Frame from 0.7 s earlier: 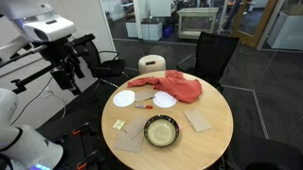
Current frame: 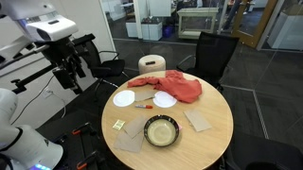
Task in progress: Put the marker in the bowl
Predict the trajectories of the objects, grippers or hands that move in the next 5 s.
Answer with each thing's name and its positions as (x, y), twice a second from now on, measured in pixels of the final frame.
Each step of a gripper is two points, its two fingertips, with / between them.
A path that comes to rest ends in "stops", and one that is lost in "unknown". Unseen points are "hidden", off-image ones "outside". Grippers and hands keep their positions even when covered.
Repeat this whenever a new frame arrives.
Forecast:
gripper: (82, 92)/(84, 77) (100, 83)/(101, 71) (115, 84)/(115, 74) (126, 88)/(125, 79) (133, 93)/(133, 85) (138, 101)/(138, 92) (139, 101)/(139, 93) (141, 102)/(142, 94) (143, 106)/(144, 98) (145, 108)/(146, 100) (147, 108)/(148, 102)

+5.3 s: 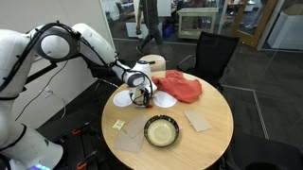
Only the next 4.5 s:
marker with red cap: (144, 106) (144, 105) (149, 102) (156, 100) (163, 106) (166, 114) (165, 122) (164, 130) stops
gripper: (147, 107)/(148, 103) (148, 107)/(148, 104) (153, 103)/(153, 101) (159, 102)/(160, 99) (167, 109)/(168, 106) (169, 117)/(171, 114) (170, 124)/(172, 121) (169, 127)/(172, 122) (167, 127)/(174, 116) (162, 123)/(169, 112)

